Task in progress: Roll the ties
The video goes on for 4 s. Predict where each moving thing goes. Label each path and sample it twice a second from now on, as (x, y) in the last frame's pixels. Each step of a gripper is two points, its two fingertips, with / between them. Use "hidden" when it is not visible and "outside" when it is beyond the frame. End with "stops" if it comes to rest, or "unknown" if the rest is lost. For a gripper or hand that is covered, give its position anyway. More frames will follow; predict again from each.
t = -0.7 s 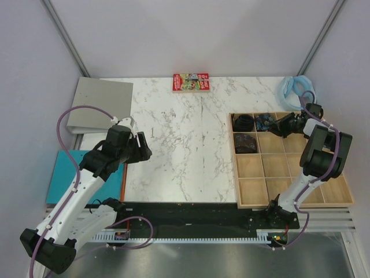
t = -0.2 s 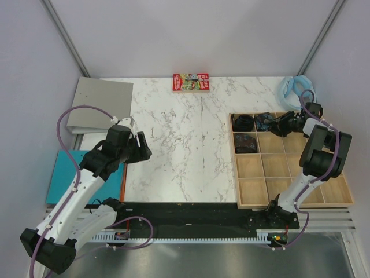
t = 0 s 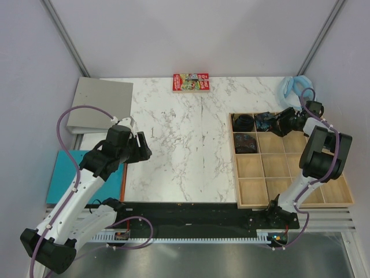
robot's right gripper: (266, 120)/(269, 129) (269, 116)/(275, 131) (273, 116)/(281, 132) (276, 112)/(285, 128) (260, 94)/(270, 106) (231, 103)/(241, 109) (211, 127)/(225, 129) (186, 159)/(203, 152) (192, 171)/(208, 163)

